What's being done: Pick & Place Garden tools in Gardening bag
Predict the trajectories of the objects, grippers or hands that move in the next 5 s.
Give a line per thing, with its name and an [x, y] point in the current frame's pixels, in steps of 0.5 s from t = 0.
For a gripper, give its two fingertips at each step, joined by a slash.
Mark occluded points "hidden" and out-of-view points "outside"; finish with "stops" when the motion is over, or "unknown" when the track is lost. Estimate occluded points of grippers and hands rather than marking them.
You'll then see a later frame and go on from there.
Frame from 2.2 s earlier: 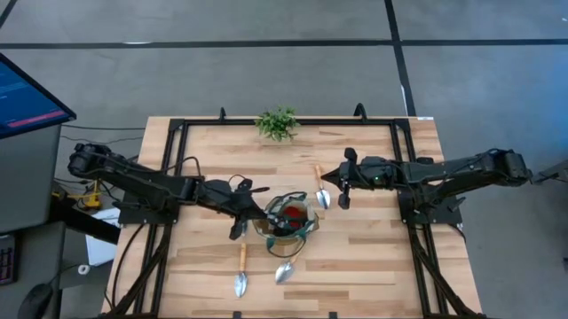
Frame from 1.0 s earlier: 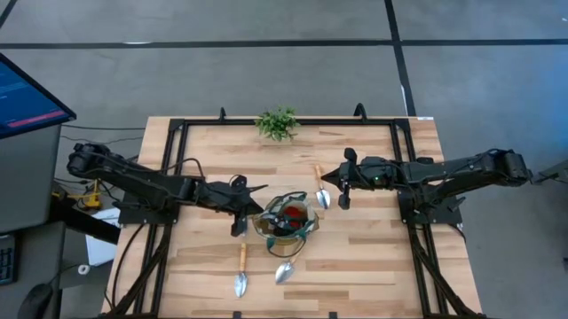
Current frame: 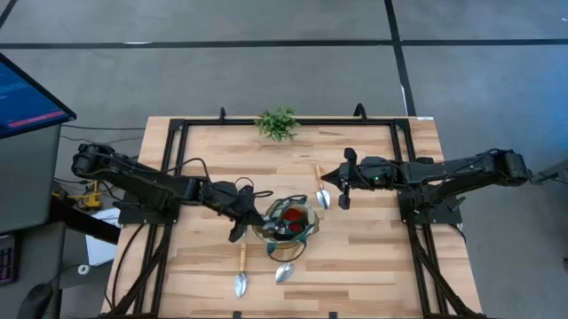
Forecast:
robot's right gripper: [321, 177]/[321, 177] [321, 177]/[321, 177] [312, 197]/[312, 197] [288, 208]/[288, 208] [273, 213]/[273, 213] [273, 215]/[273, 215] [269, 218]/[269, 218] [273, 220]/[273, 220] [283, 212]/[283, 212] [272, 201]/[272, 201] [282, 194]/[282, 194]

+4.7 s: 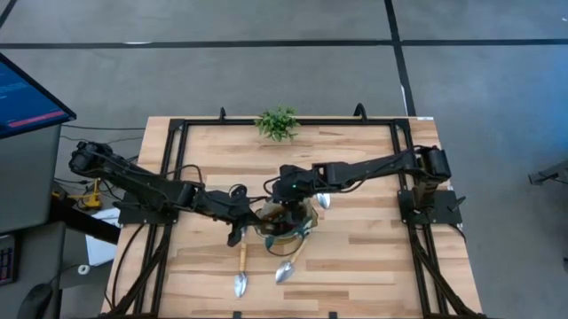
wooden-handled steel trowel: [321, 188] [321, 188] [321, 188] [321, 188] [321, 188] [321, 188] [321, 188] [320, 187] [318, 186] [331, 189] [333, 189]
robot's left gripper: [261, 223]/[261, 223] [252, 206]/[252, 206] [244, 204]/[244, 204] [242, 201]/[242, 201] stops
robot's right gripper: [275, 201]/[275, 201] [288, 189]/[288, 189] [313, 193]/[313, 193] [333, 193]/[333, 193] [335, 187]/[335, 187] [335, 185]/[335, 185] [331, 186]/[333, 184] [320, 188]/[324, 185] [317, 187]/[320, 184] [333, 188]/[333, 188] [338, 192]/[338, 192]

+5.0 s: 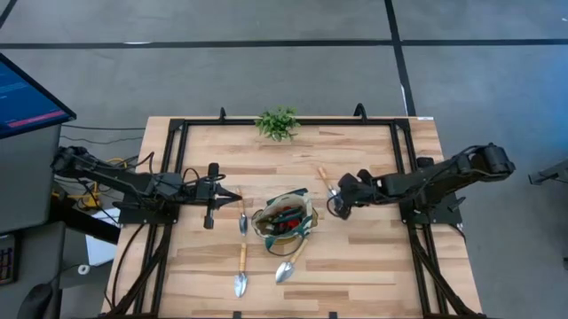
wooden-handled steel trowel: [333, 189] [333, 189] [333, 189] [333, 188] [338, 188] [346, 186] [351, 188] hidden hidden hidden [297, 213]
robot's right gripper: [338, 192]/[338, 192] [331, 187]/[335, 184] [327, 189]/[333, 183] [326, 188]/[330, 184] [329, 188]/[331, 186] [343, 185]/[344, 183] [352, 185]/[353, 182] [343, 197]/[343, 194] [340, 219]/[339, 216] [334, 221]/[333, 218] [332, 214]/[331, 211]

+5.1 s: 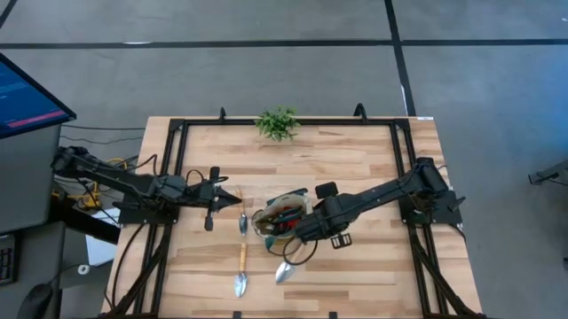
wooden-handled steel trowel: [297, 213] [299, 214] [300, 215] [301, 216] hidden hidden [325, 216] stops
robot's right gripper: [332, 214]/[331, 210] [329, 210]/[327, 207] [328, 215]/[326, 212] [326, 213]/[319, 202] [320, 213]/[318, 204] [318, 207]/[318, 207] [324, 209]/[324, 209] [333, 207]/[333, 207] [333, 211]/[333, 211] [336, 206]/[336, 206] [335, 204]/[339, 205]

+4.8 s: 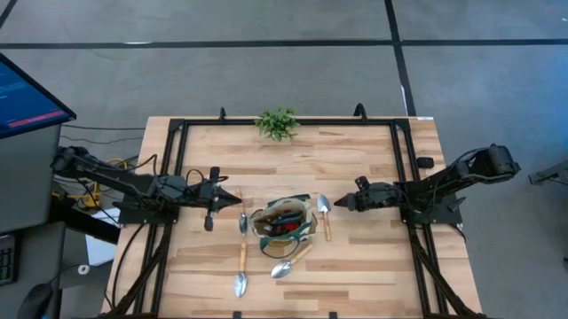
wooden-handled steel trowel: [325, 216] [325, 216] [325, 216] [322, 217] [321, 217] [321, 218] [331, 218] [343, 218] [343, 216] [342, 210] [344, 201]
robot's right gripper: [335, 204]/[338, 205] [334, 205]/[339, 206] [330, 212]/[334, 212] [317, 221]/[322, 219] [320, 223]/[323, 222] [320, 224]/[324, 223] [339, 222]/[342, 221] [347, 220]/[350, 218] [348, 219]/[351, 218] [346, 215]/[348, 214] [346, 209]/[348, 207]

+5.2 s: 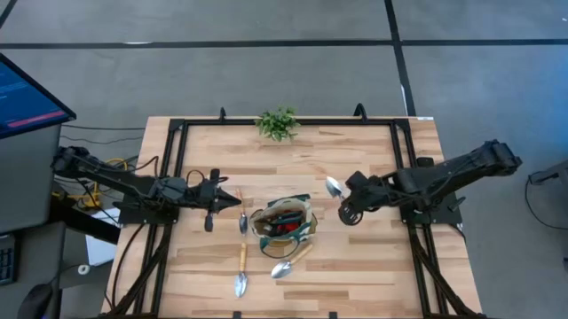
wooden-handled steel trowel: [343, 198] [319, 187] [305, 189] [291, 190] [280, 191] [280, 191] [280, 189] [281, 188] [279, 191] [267, 196] [253, 211]
robot's left gripper: [241, 202]/[241, 202] [240, 192]/[240, 194] [245, 191]/[244, 197] [252, 193]/[250, 199] [255, 181]/[254, 188] [262, 182]/[262, 188] [264, 187]/[264, 190] [264, 187]/[264, 187] [264, 190]/[264, 190] [251, 189]/[251, 189] [227, 197]/[227, 197]
robot's right gripper: [342, 202]/[344, 200] [318, 189]/[319, 186] [297, 186]/[297, 183] [284, 188]/[284, 185] [283, 191]/[284, 188] [283, 191]/[284, 188] [283, 189]/[284, 186] [284, 188]/[284, 184] [285, 199]/[286, 186] [314, 198]/[318, 185] [332, 191]/[332, 190]

